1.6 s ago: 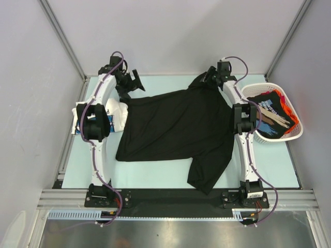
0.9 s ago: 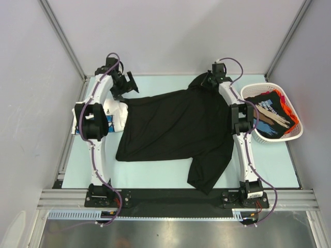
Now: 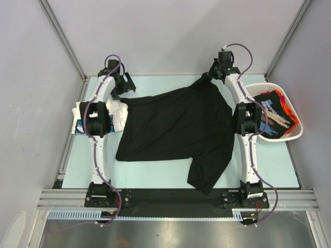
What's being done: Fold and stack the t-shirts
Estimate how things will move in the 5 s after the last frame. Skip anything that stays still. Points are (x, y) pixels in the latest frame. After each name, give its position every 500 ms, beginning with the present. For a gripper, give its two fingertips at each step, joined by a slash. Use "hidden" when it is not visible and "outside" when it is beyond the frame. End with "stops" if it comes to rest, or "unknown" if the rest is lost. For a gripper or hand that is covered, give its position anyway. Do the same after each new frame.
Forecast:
robot's left gripper: (121, 99)/(134, 92) (122, 99)/(135, 92) (134, 96)/(135, 96) (130, 95)/(130, 95) (125, 83)/(125, 83) (128, 92)/(128, 92) (126, 94)/(126, 94) (128, 108)/(128, 108) (122, 119)/(133, 109) (124, 99)/(134, 88) (143, 107)/(153, 97)
robot's right gripper: (209, 75)/(209, 75) (215, 74)/(215, 74) (213, 74)/(213, 74) (212, 74)/(212, 74) (211, 69)/(211, 69) (218, 76)/(218, 76) (219, 100)/(219, 100) (218, 115)/(218, 115) (206, 119)/(219, 126) (213, 95)/(228, 101) (212, 99)/(227, 103)

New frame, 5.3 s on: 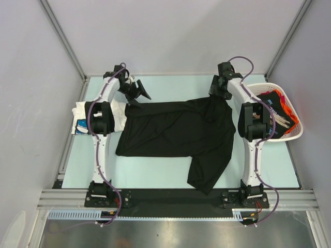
robot's left gripper: (142, 107)/(150, 99) (146, 113)/(146, 113) (141, 117)/(152, 106) stops
robot's right gripper: (213, 96)/(224, 99) (216, 96)/(216, 96) (223, 98)/(223, 98) (231, 105)/(233, 106) (229, 103)/(239, 109) (222, 107)/(228, 114) (221, 105)/(226, 111) (223, 107)/(228, 113) (223, 112)/(223, 112) (224, 110)/(224, 110) (227, 121)/(227, 121)

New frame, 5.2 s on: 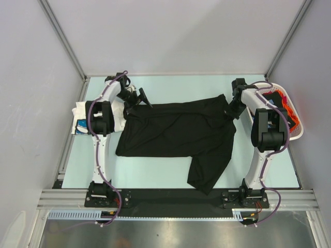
robot's left gripper: (141, 118)/(151, 108) (141, 118)/(151, 108) (140, 118)/(151, 108) (140, 117)/(151, 108) (136, 107)/(148, 99) (128, 99)/(139, 90) (122, 101)/(134, 92) (123, 103)/(135, 94) (121, 106)/(133, 97) (121, 108)/(133, 99) (128, 110)/(136, 106)
robot's right gripper: (228, 121)/(228, 121) (230, 124)/(230, 124) (226, 128)/(229, 130) (221, 104)/(236, 112) (221, 99)/(235, 105) (218, 97)/(232, 102) (217, 96)/(231, 101) (218, 95)/(229, 103) (219, 95)/(230, 102) (219, 101)/(229, 108) (219, 102)/(224, 105)

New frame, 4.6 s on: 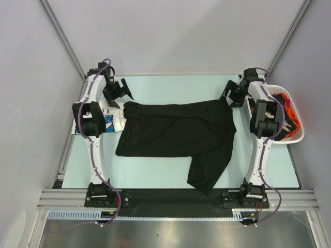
black t-shirt: (184, 136) (184, 136) (185, 135) (185, 134) (187, 133) (189, 131) stops
white laundry basket with clothes: (275, 115) (275, 115) (275, 115) (275, 115) (276, 116) (277, 118) (278, 121) (276, 126) (274, 131) (273, 134) (276, 133)
robot's left gripper: (120, 108)/(133, 99) (130, 109)/(135, 106) (132, 110)/(145, 103) (125, 111)/(139, 104) (119, 113)/(132, 107) (116, 113)/(130, 106) (124, 96)/(137, 88) (132, 112)/(143, 104) (133, 108)/(144, 101) (136, 110)/(146, 103) (136, 109)/(147, 101)
robot's right gripper: (219, 101)/(229, 107) (221, 103)/(223, 105) (223, 104)/(223, 104) (223, 102)/(223, 102) (227, 97)/(227, 97) (225, 92)/(232, 95) (225, 88)/(238, 96) (226, 92)/(239, 100) (217, 92)/(218, 92) (226, 117)/(226, 117) (241, 134)/(241, 134)

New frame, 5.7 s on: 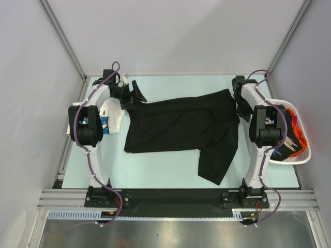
black t-shirt: (190, 129) (190, 129) (190, 129) (190, 129) (190, 129) (190, 127) (189, 124) (188, 121) (188, 118) stops
robot's left gripper: (136, 108)/(147, 101) (135, 124)/(145, 117) (124, 140)/(138, 133) (122, 151)/(137, 144) (126, 148)/(139, 142) (135, 146)/(135, 146) (133, 134)/(133, 134) (134, 127)/(134, 127) (129, 118)/(129, 118) (126, 126)/(138, 115) (126, 124)/(138, 114)
robot's right gripper: (249, 121)/(249, 121) (224, 121)/(238, 130) (217, 157)/(228, 167) (216, 172)/(227, 183) (215, 177)/(225, 185) (219, 170)/(219, 170) (223, 154)/(223, 154) (225, 130)/(225, 130) (222, 116)/(222, 116) (224, 109)/(227, 112) (223, 107)/(231, 113)

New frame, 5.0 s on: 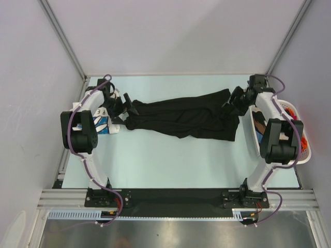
robot's right gripper: (223, 107)/(231, 113) (219, 126)/(227, 132) (216, 124)/(223, 130) (220, 123)/(222, 125) (222, 128)/(225, 129) (221, 129)/(223, 131) (221, 128)/(221, 128) (222, 105)/(222, 105) (214, 94)/(219, 97) (227, 100)/(241, 108) (222, 123)/(234, 130)

